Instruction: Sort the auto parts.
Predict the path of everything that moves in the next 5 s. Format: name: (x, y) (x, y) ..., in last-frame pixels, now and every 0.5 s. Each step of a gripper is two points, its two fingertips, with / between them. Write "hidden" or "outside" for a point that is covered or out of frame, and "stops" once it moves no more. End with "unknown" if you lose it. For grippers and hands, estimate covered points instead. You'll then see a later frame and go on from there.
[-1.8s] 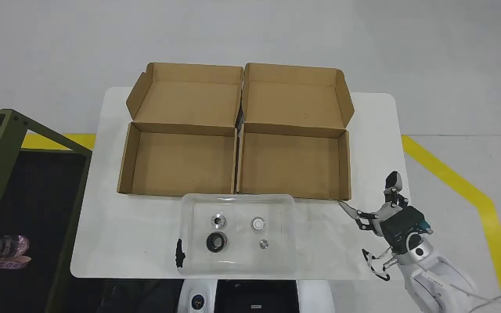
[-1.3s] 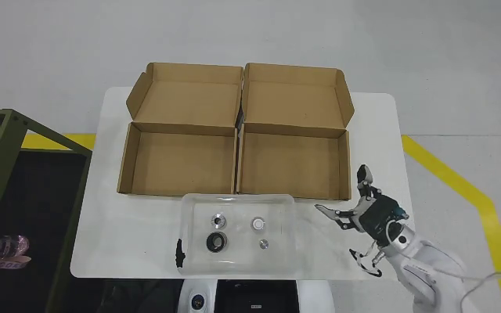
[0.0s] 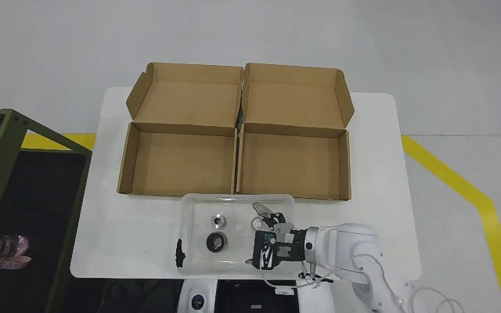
small white bottle: (258, 224) (256, 223) (255, 223) (250, 218) (244, 203) (250, 178) (257, 163) (264, 147) (261, 150) stops
robot's right gripper: (247, 264)/(254, 206) (251, 255)/(258, 204) (251, 231)/(254, 212) (240, 231)/(243, 214) (235, 210)/(239, 192) (244, 183)/(250, 166) (255, 159)/(263, 145) (257, 149)/(265, 137) (252, 155)/(264, 138) (246, 177)/(271, 131) (250, 226)/(265, 169)

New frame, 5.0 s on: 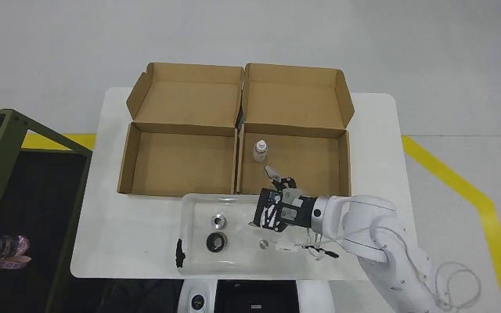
small silver-capped vial: (264, 244) hidden hidden hidden hidden (260, 243) (250, 228) (246, 203) (257, 184) (269, 166) hidden
robot's right gripper: (250, 226)/(265, 169) (257, 262)/(264, 205) (262, 263)/(265, 209) (264, 265)/(263, 212) (262, 258)/(260, 225) (257, 245)/(257, 238) (237, 228)/(237, 220) (236, 201)/(237, 193) (241, 190)/(243, 181) (264, 169)/(266, 162) (272, 162)/(274, 155)

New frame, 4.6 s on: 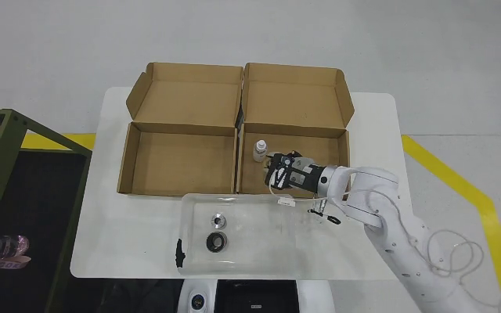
small silver-capped vial: (271, 162) hidden hidden hidden hidden (296, 191) stops
robot's right gripper: (266, 166)/(268, 159) (273, 162)/(276, 156) (276, 162)/(278, 156) (266, 173)/(282, 137) (260, 186)/(283, 136) (235, 228)/(250, 170) (220, 256)/(225, 198) (221, 235)/(224, 209) (222, 231)/(225, 206) (217, 234)/(218, 209) (213, 233)/(215, 207)

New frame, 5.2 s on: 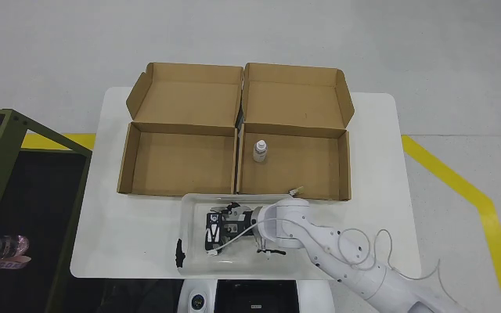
silver metal cylinder: hidden hidden (204, 216) (198, 205) (202, 182) (203, 164) hidden hidden hidden (214, 149) (214, 149)
robot's right gripper: (214, 232)/(215, 208) (208, 227)/(209, 212) (197, 224)/(199, 206) (190, 214)/(194, 194) (193, 188)/(199, 170) (195, 168)/(202, 153) (200, 160)/(206, 147) (204, 156)/(209, 144) (206, 155)/(211, 142) (198, 157)/(205, 136) (185, 182)/(195, 148)

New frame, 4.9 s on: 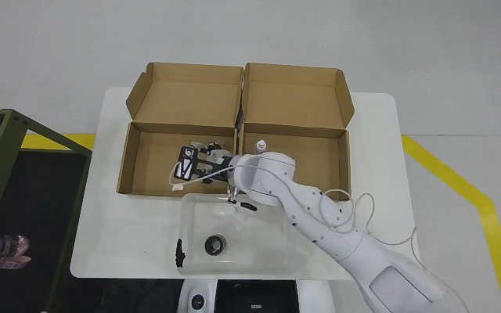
black ring-shaped part: (215, 245) (215, 245) (215, 245) (215, 245) (215, 245) (209, 245) (204, 232) (201, 216) (200, 192) (203, 171) (208, 167)
robot's right gripper: (188, 173)/(196, 143) (183, 219)/(192, 174) (198, 260)/(201, 211) (209, 263)/(211, 218) (210, 261)/(211, 223) (205, 256)/(206, 232) (196, 245)/(199, 220) (194, 228)/(199, 203) (191, 204)/(199, 179) (194, 180)/(203, 157) (198, 177)/(206, 156)

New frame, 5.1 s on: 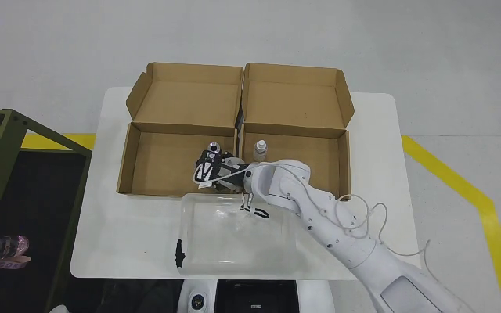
robot's right gripper: (199, 176)/(206, 156) (203, 177)/(210, 157) (207, 179)/(212, 159) (205, 182)/(213, 152) (198, 179)/(208, 145) (221, 190)/(240, 143) (259, 198)/(286, 150) (300, 201)/(341, 155) (336, 196)/(385, 156) stops

